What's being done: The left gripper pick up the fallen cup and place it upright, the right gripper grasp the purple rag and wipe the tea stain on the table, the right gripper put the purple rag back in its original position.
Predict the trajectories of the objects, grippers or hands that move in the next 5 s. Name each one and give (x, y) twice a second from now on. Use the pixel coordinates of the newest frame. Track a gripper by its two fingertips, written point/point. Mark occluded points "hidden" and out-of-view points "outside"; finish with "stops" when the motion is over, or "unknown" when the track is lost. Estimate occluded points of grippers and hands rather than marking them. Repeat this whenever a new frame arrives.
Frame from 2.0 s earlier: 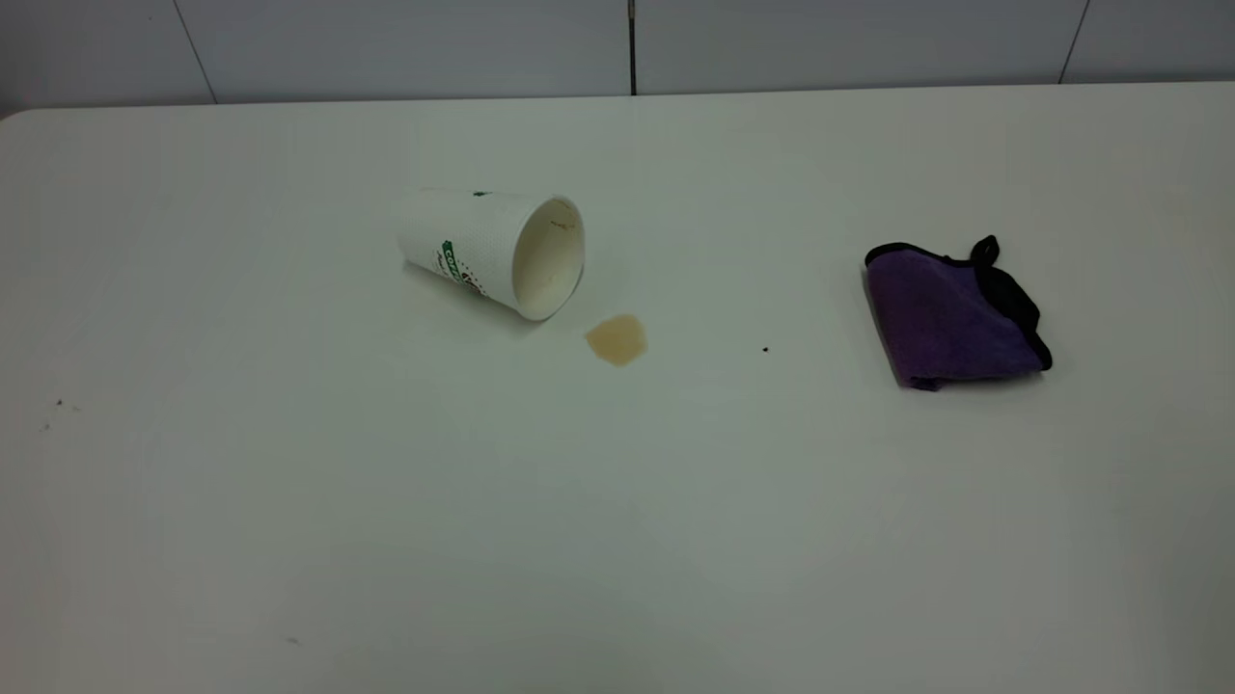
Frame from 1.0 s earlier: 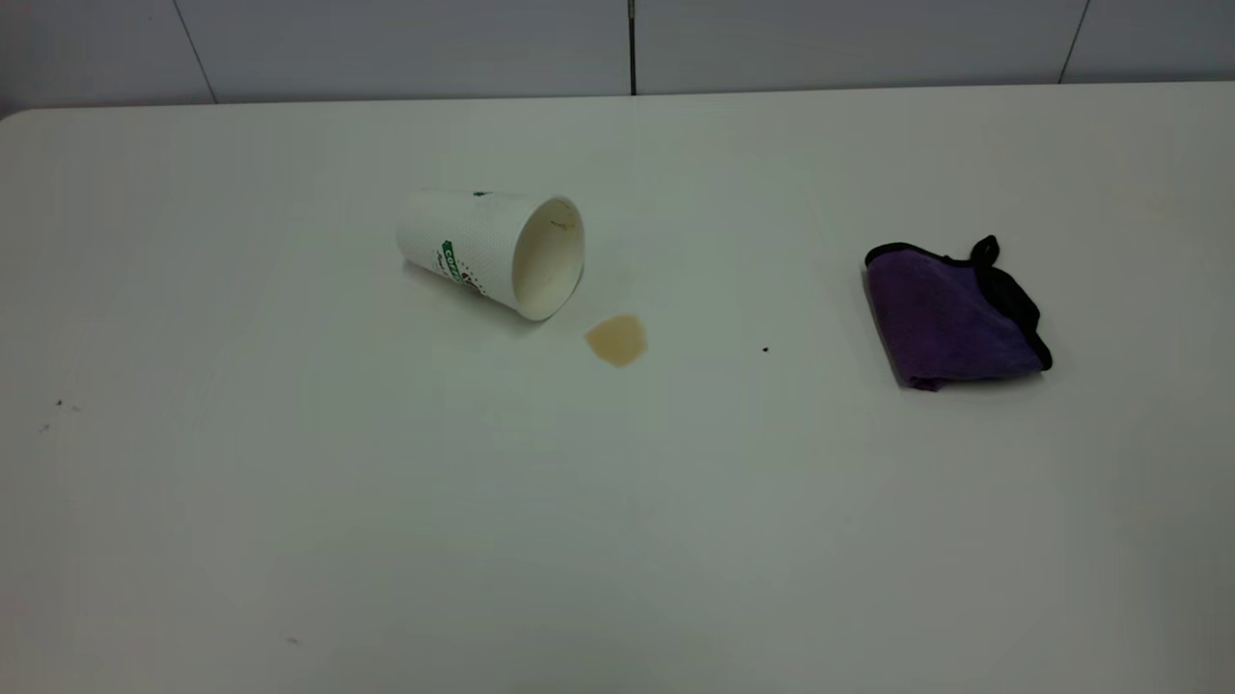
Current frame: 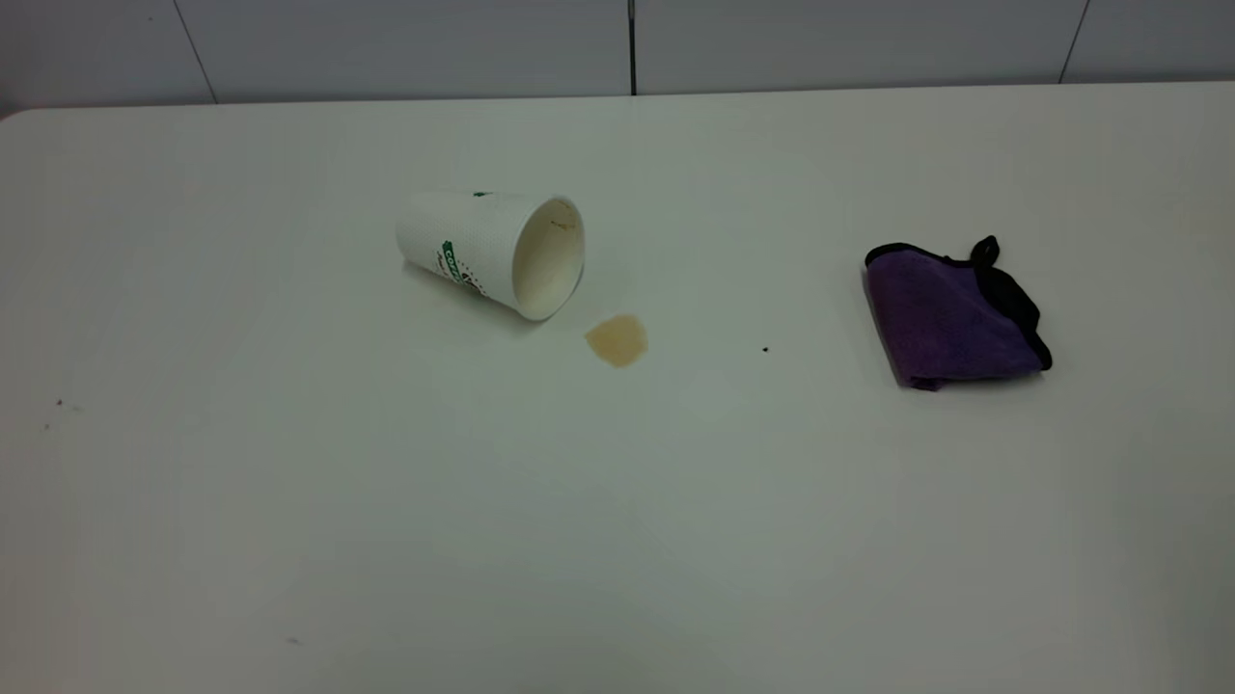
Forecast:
white paper cup: (494, 253) (494, 253) (494, 253) (494, 253) (494, 253) (494, 253) (494, 253) (494, 245) (494, 209) (465, 219) (438, 236)
robot's left gripper: outside outside (22, 137)/(110, 164) (426, 181)/(494, 221) (550, 152)/(609, 198) (522, 166)/(579, 210) (501, 193)/(552, 241) (468, 205)/(504, 240) (465, 181)/(465, 181) (408, 145)/(408, 145) (404, 209)/(404, 209)

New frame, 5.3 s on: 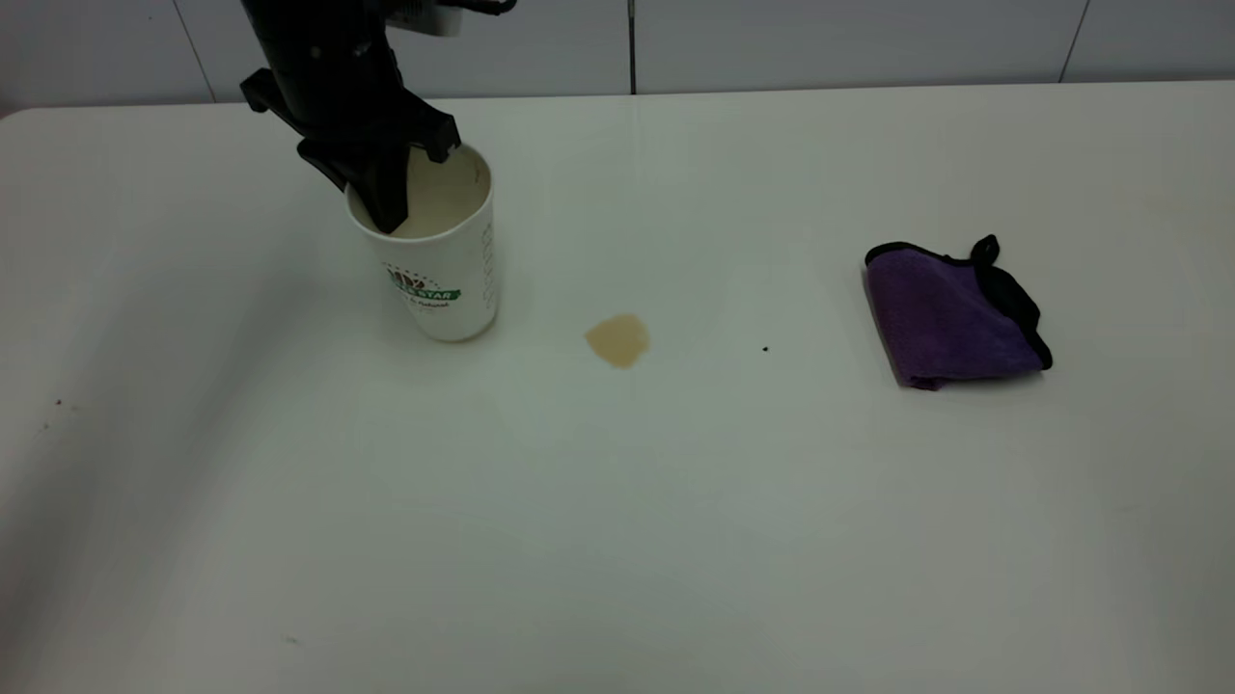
robot's left gripper: (395, 219)/(395, 219) (397, 220)/(398, 220) (369, 215)/(396, 223) (325, 124)/(379, 138) outside outside outside outside stops

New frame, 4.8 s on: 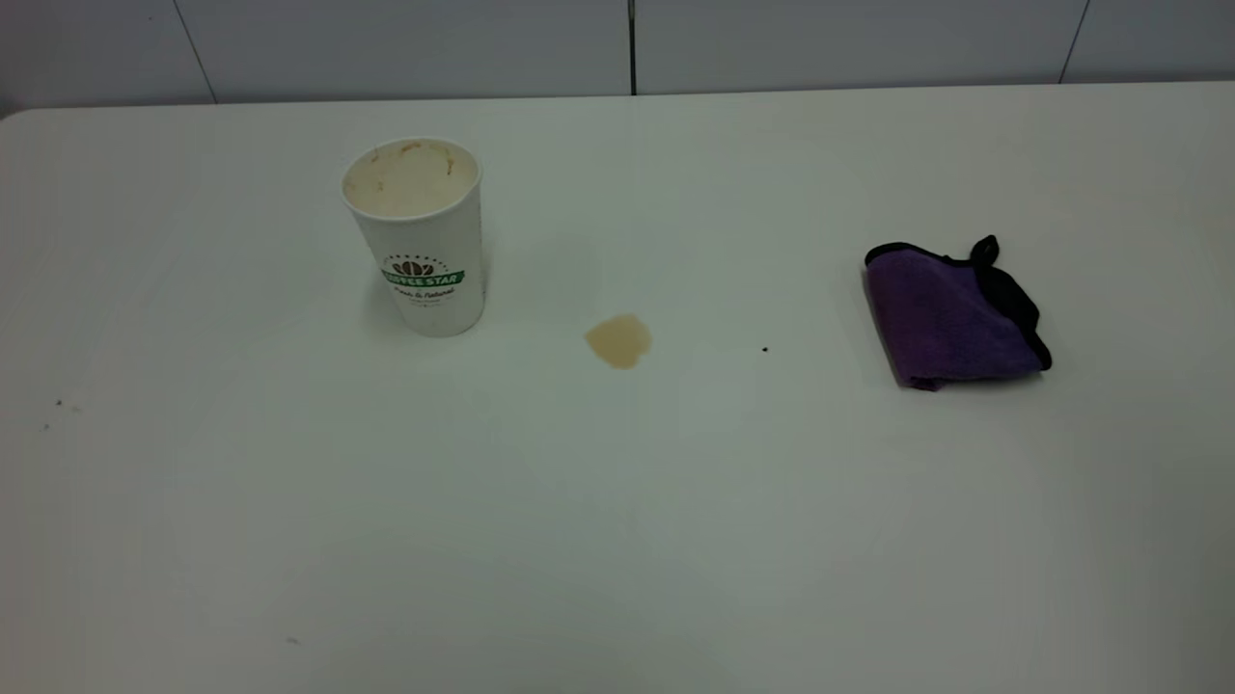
purple rag with black trim: (953, 318) (953, 318) (953, 318) (930, 316) (899, 312) (867, 309) (729, 310) (608, 365) (612, 405) (807, 315) (926, 298)
robot's right gripper: outside outside (1009, 243)/(1086, 220) (927, 269)/(995, 253) (934, 310)/(997, 288) (908, 312)/(915, 309) (713, 277)/(720, 274) (597, 337)/(603, 333) (565, 400)/(571, 394) (843, 281)/(850, 277) (938, 295)/(947, 293)

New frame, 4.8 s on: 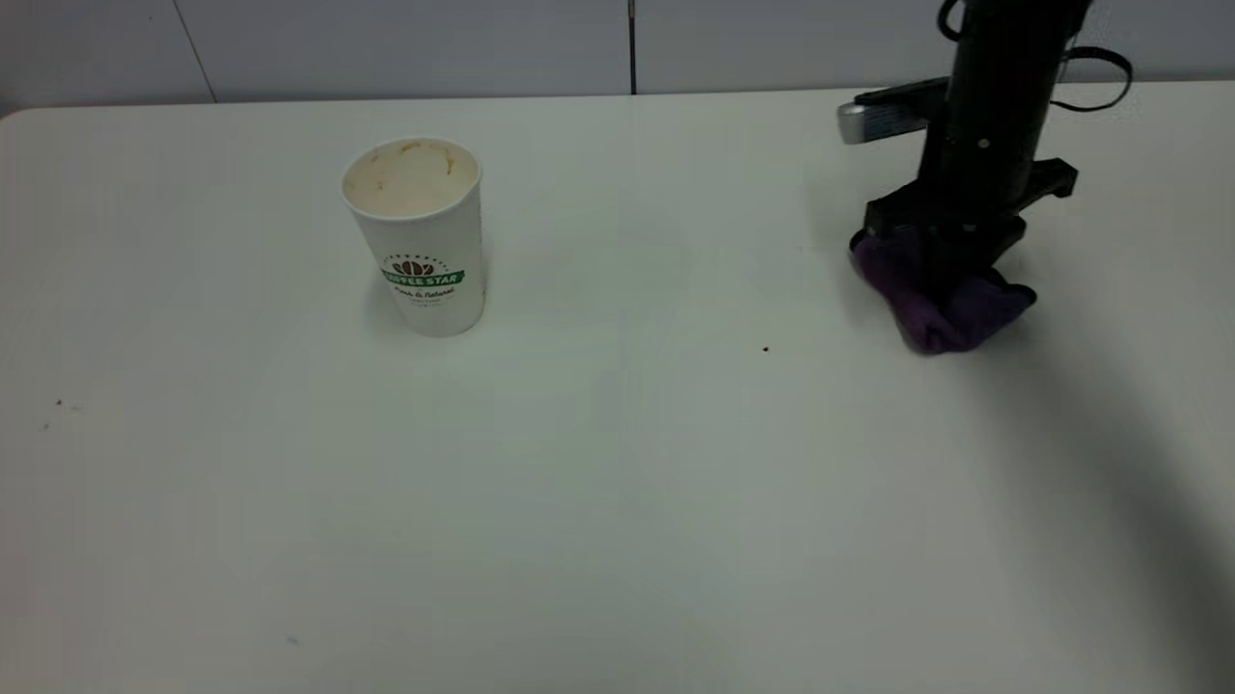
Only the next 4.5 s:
purple rag with black trim: (940, 291) (913, 305) (917, 304) stops
robot's right gripper: (943, 289)/(951, 286) (899, 302)/(917, 297) (938, 290)/(992, 262) (914, 109)/(982, 94) outside outside outside outside stops

